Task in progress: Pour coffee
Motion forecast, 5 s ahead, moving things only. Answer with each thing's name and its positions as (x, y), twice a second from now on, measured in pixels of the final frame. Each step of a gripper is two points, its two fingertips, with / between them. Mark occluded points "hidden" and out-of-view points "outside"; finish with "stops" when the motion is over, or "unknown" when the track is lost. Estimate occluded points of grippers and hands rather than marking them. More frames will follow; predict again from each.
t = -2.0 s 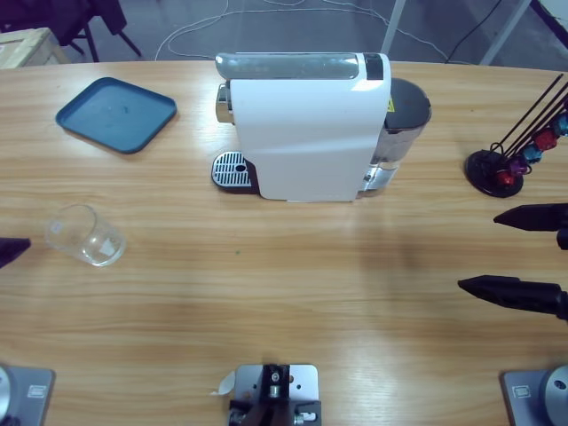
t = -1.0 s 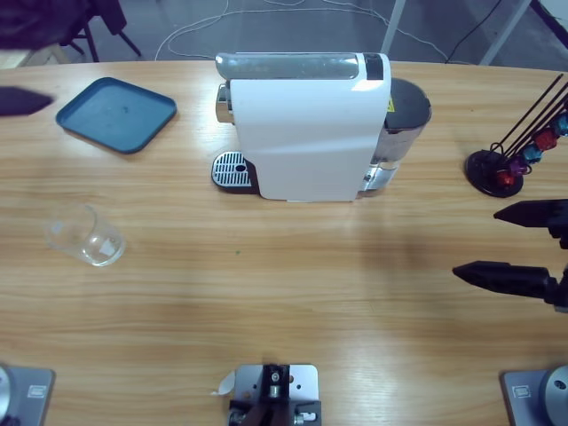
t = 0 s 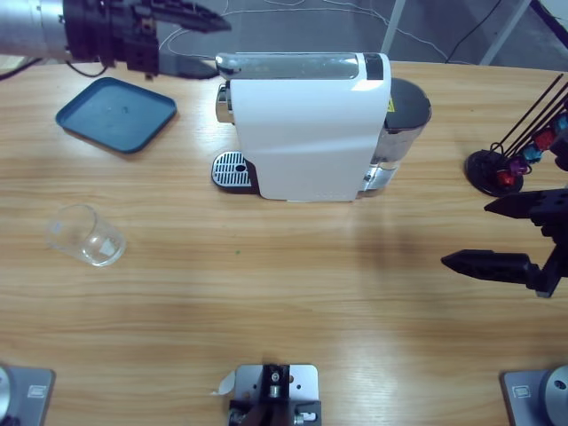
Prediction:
silver coffee machine lid: (288, 66) (288, 66) (312, 50) (342, 31) (354, 23) stops
left gripper: (220, 73)/(232, 28) (227, 62)/(230, 47) (212, 58)/(211, 51) (190, 56)/(188, 49) (162, 80)/(139, 52) (136, 113)/(86, 56) (136, 108)/(85, 55) (136, 106)/(85, 56) (136, 106)/(85, 56) (136, 106)/(85, 56) (133, 123)/(83, 69)
right gripper: (441, 260)/(484, 208) (439, 259)/(482, 206) outside outside outside outside outside outside outside outside (534, 66)/(550, 35)

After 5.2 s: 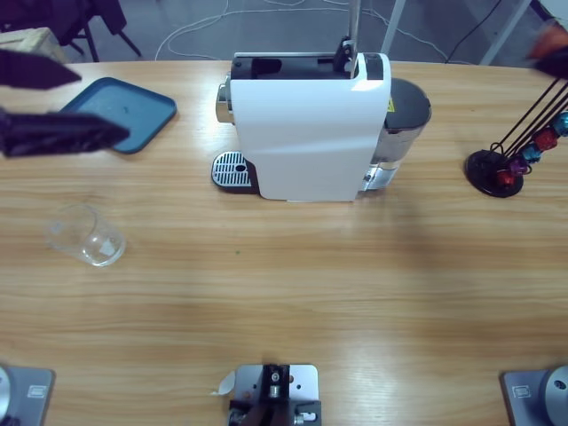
silver coffee machine lid: (354, 23) (354, 23) (354, 23) (354, 23) (354, 23) (354, 23) (354, 23) (355, 23) (336, 25) (304, 37) (285, 56)
orange coffee capsule: (550, 43) (381, 32) (245, 26) (244, 40) (257, 52) hidden hidden hidden hidden hidden hidden
left gripper: (130, 134)/(82, 78) (84, 161)/(40, 100) (50, 183)/(10, 118) (67, 185)/(25, 122) (69, 185)/(27, 122) (71, 184)/(29, 122) (74, 184)/(32, 122) (59, 195)/(20, 129) (47, 202)/(11, 134) stops
right gripper: (534, 66)/(550, 35) (379, 55)/(385, 24) (254, 49)/(251, 17) (252, 61)/(249, 30) (266, 75)/(266, 45) (277, 91)/(281, 55) (288, 107)/(297, 65) outside outside outside (231, 49)/(229, 36)

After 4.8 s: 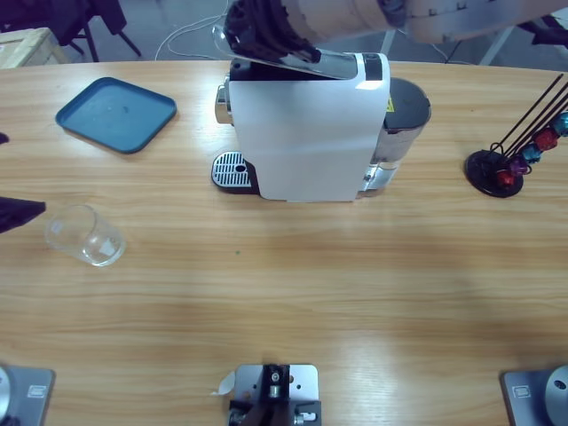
clear glass cup: (86, 235) (86, 235) (86, 235) (86, 235) (86, 235) (86, 235) (87, 235) (93, 233) (122, 210) (167, 173) (204, 146)
silver coffee machine lid: (285, 52) (285, 60) (288, 66) stops
left gripper: (46, 207)/(10, 138) (46, 206)/(10, 139) (45, 200)/(7, 137) (66, 200)/(9, 180) (86, 210)/(30, 195) (106, 219)/(51, 209) (122, 228)/(69, 220) (123, 229)/(75, 216) (147, 212)/(110, 191) (185, 183)/(165, 151) (218, 160)/(206, 121)
right gripper: (231, 44)/(229, 32) (231, 55)/(229, 43) (227, 71)/(225, 59) (257, 203)/(323, 155) (278, 223)/(343, 175) (298, 242)/(363, 195) (318, 258)/(382, 210) (336, 259)/(398, 209) (373, 264)/(431, 212) (422, 272)/(476, 218) (450, 275)/(502, 220)

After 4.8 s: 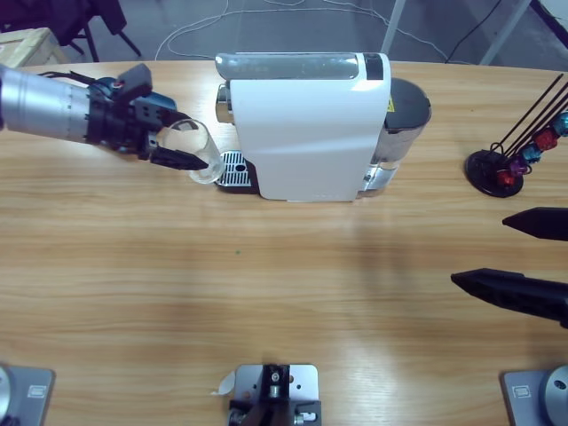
clear glass cup: (194, 151) (214, 141) (217, 146) (220, 150) stops
left gripper: (209, 166)/(198, 127) (223, 154)/(210, 113) (201, 153)/(184, 108) (178, 152)/(158, 102) (143, 175)/(116, 126) (95, 229)/(61, 187) (85, 239)/(52, 195) (87, 240)/(53, 198) (94, 242)/(61, 201) stops
right gripper: (451, 277)/(502, 221) (450, 272)/(502, 218) (448, 266)/(503, 215) (447, 260)/(503, 211) (443, 249)/(502, 204) (441, 230)/(505, 191) outside (374, 35)/(376, 28) (371, 41)/(374, 34) (372, 54)/(374, 48) (373, 13)/(376, 8)

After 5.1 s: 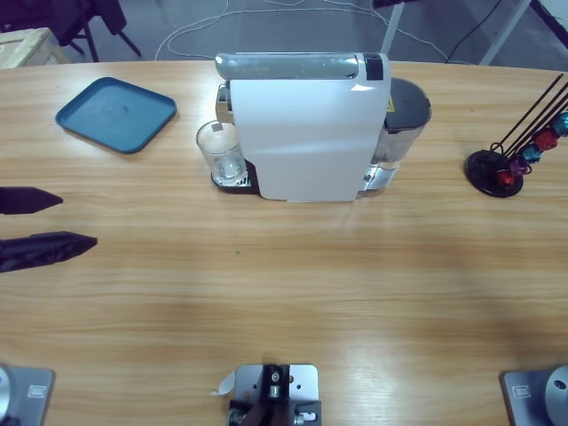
left gripper: (98, 241)/(64, 201) (98, 240)/(64, 200) (97, 239)/(63, 199) (92, 234)/(59, 193) (94, 241)/(61, 199) (90, 240)/(58, 197) (88, 240)/(56, 197) (89, 242)/(56, 199) (90, 244)/(57, 200) (90, 244)/(57, 201) (108, 226)/(77, 174)
right gripper: (374, 6)/(376, 1) (354, 7)/(357, 1) (374, 28)/(382, 19) (480, 178)/(519, 145) (475, 253)/(518, 209) (472, 254)/(514, 207) stops

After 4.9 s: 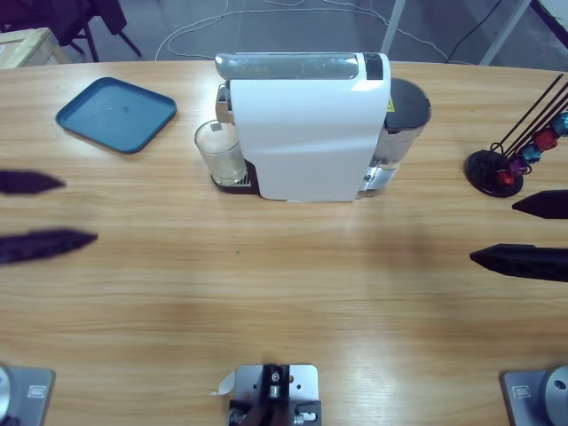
clear glass cup: (222, 153) (222, 153) (222, 153) (222, 153) (222, 153) (221, 149) (122, 96) (116, 95) (109, 95) stops
left gripper: (98, 236)/(66, 185) (175, 158)/(154, 107) (207, 159)/(189, 112) (225, 160)/(209, 116) (238, 165)/(220, 119) (237, 162)/(223, 128) (141, 94)/(117, 74) (135, 90)/(111, 74) (129, 87)/(106, 74) (103, 79)/(67, 67) (78, 73)/(28, 60)
right gripper: (470, 256)/(512, 207) (463, 256)/(506, 208) (448, 253)/(492, 210) (440, 251)/(485, 210) (437, 251)/(481, 211) (436, 251)/(480, 212) (436, 251)/(480, 212) (434, 245)/(479, 208) (433, 239)/(478, 203) (450, 238)/(496, 200) (469, 238)/(514, 197)

